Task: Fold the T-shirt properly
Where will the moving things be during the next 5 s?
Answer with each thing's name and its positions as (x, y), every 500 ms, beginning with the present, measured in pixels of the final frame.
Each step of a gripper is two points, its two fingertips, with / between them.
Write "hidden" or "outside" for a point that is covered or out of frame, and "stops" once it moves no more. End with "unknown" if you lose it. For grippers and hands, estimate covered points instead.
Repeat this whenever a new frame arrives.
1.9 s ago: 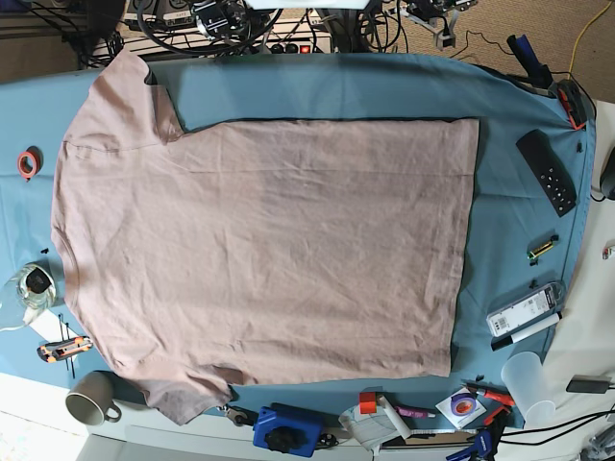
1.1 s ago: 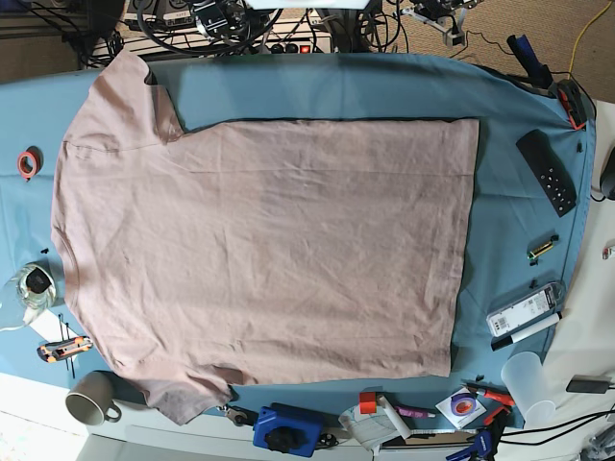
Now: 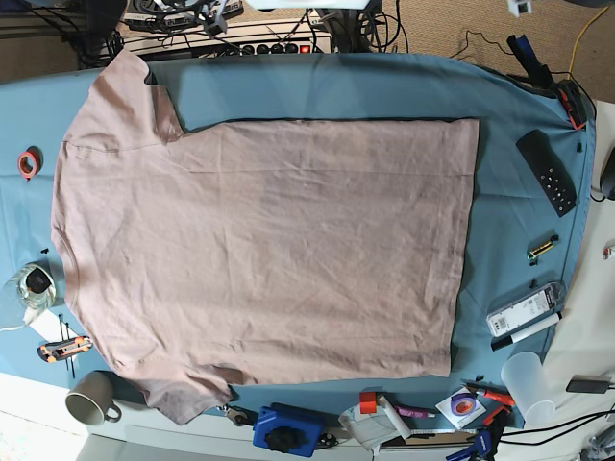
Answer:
robot's left gripper: outside outside (533, 18)/(532, 18) (540, 40)/(539, 40) (540, 42)/(540, 42) (541, 43)/(540, 43) (541, 44)/(540, 44) (554, 127)/(535, 126) (518, 154)/(503, 154) (494, 146)/(482, 148) (470, 142)/(459, 144)
robot's right gripper: outside outside (125, 20)/(125, 20) (91, 64)/(85, 66) (106, 78)/(80, 82) (105, 85)/(87, 82) (123, 98)/(110, 93) (140, 88)/(131, 82) stops

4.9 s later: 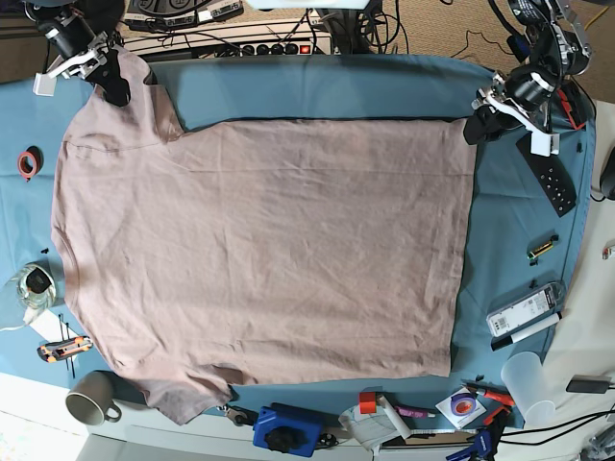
dusty pink T-shirt: (256, 246) (254, 244) (253, 243) (266, 202) (277, 176) (279, 173) (271, 204) (269, 217) (268, 227) stops
robot's left gripper: (482, 141)/(471, 143) (447, 151)/(440, 152) (438, 146)/(437, 146) (483, 109)/(482, 109) (511, 71)/(511, 71) (517, 85)/(516, 85) (497, 137)/(496, 137) (519, 177)/(518, 177) (486, 211)/(485, 211) (480, 229)/(479, 229) (474, 238)/(473, 238)
robot's right gripper: (141, 89)/(131, 83) (140, 93)/(134, 90) (139, 83)/(138, 83) (110, 44)/(109, 44) (113, 9)/(112, 9) (107, 45)/(106, 45) (101, 96)/(101, 95) (118, 149)/(117, 149) (111, 163)/(111, 163) (130, 193)/(130, 193) (130, 206)/(130, 206)

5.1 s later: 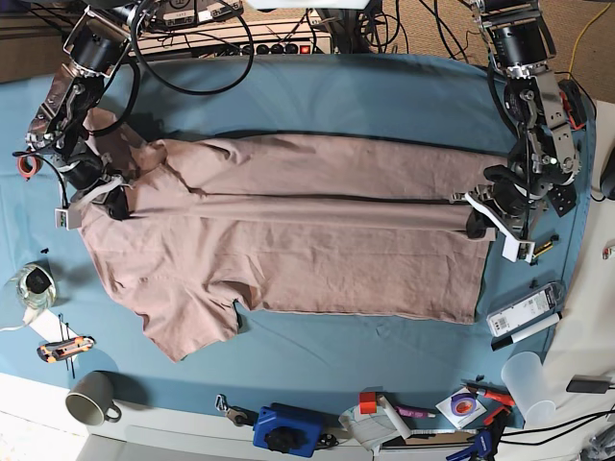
robot's left gripper: (474, 239)/(474, 239) (475, 258)/(474, 258) (475, 256)/(452, 254) (481, 268)/(457, 267) (507, 262)/(485, 261) (540, 221)/(516, 217) (578, 183)/(553, 180) (576, 185)/(552, 182) (574, 186)/(549, 184) (559, 198)/(533, 195) (526, 190)/(501, 189)
robot's right gripper: (128, 207)/(128, 207) (127, 209)/(126, 209) (132, 214)/(121, 212) (111, 219)/(99, 218) (83, 224)/(73, 222) (55, 168)/(43, 163) (88, 136)/(77, 129) (113, 152)/(108, 144) (108, 161)/(106, 154) (125, 148)/(119, 141) (124, 148)/(119, 141)

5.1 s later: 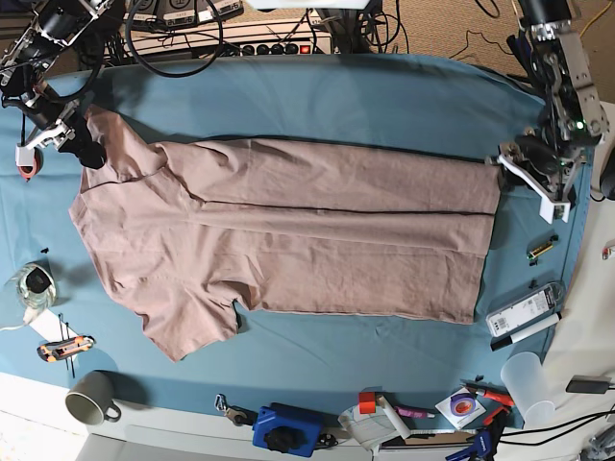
dusty pink T-shirt: (272, 231) (272, 231) (272, 230) (275, 218) (277, 203) (275, 202) (275, 202) (274, 201) (273, 199) (273, 180) (273, 171)
robot's left gripper: (527, 191)/(502, 192) (505, 190)/(488, 192) (498, 182)/(496, 182) (519, 142)/(518, 142) (523, 109)/(523, 109) (539, 158)/(518, 161) (518, 156)/(500, 159) (496, 153)/(484, 155) (484, 148)/(482, 149) (499, 113)/(497, 113) (515, 120)/(493, 122)
robot's right gripper: (124, 148)/(119, 141) (124, 148)/(119, 141) (118, 145)/(117, 144) (115, 129)/(115, 129) (100, 106)/(99, 106) (94, 108)/(93, 107) (94, 108)/(93, 107) (94, 108)/(93, 107) (91, 114)/(90, 113) (72, 122)/(71, 122) (71, 125)/(67, 122)

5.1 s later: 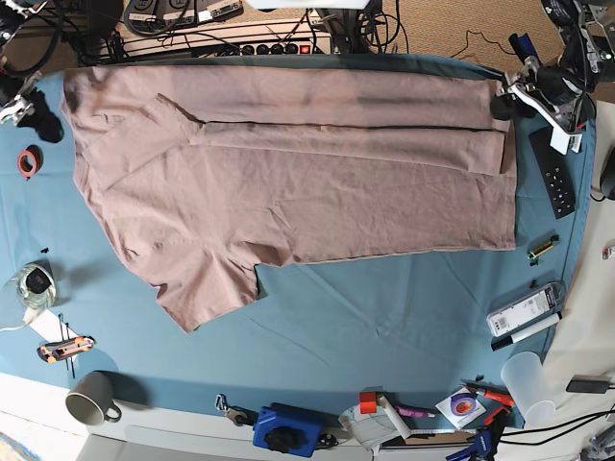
robot's left gripper: (518, 118)/(496, 120) (534, 175)/(507, 170) (519, 187)/(498, 183) (484, 184)/(462, 177) (484, 189)/(463, 183) (484, 190)/(463, 183) (482, 189)/(461, 183) (479, 189)/(457, 183) (479, 189)/(458, 183) (479, 189)/(458, 183) (487, 214)/(464, 208)
robot's right gripper: (67, 130)/(64, 127) (45, 189)/(41, 186) (90, 251)/(81, 251) (132, 258)/(122, 256) (140, 237)/(138, 237) (136, 211)/(135, 210) (123, 188)/(122, 188) (102, 212)/(94, 212) (114, 249)/(103, 247) (168, 262)/(157, 260) (178, 255)/(167, 252)

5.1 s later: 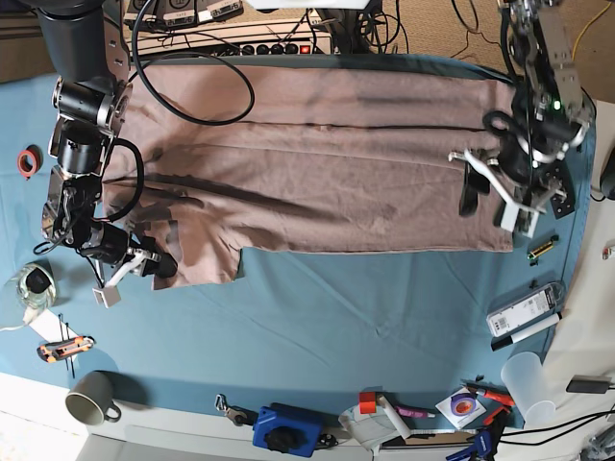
dusty pink T-shirt: (277, 164) (277, 164) (277, 164) (276, 163) (275, 158) (275, 152) (277, 146) (278, 138) (275, 129) stops
robot's left gripper: (493, 225)/(464, 216) (513, 239)/(485, 237) (493, 240)/(481, 241) (484, 237)/(482, 237) (474, 235)/(472, 235) (474, 211)/(472, 211) (474, 208)/(472, 208) (495, 201)/(493, 200) (494, 166)/(493, 166) (495, 159)/(494, 158) (498, 151)/(497, 151)
robot's right gripper: (179, 253)/(168, 251) (179, 251)/(168, 249) (182, 251)/(173, 248) (177, 246)/(176, 246) (156, 261)/(155, 261) (134, 241)/(133, 241) (116, 208)/(114, 208) (117, 187)/(116, 188) (130, 147)/(129, 147) (136, 117)/(135, 117) (133, 114)/(132, 114)

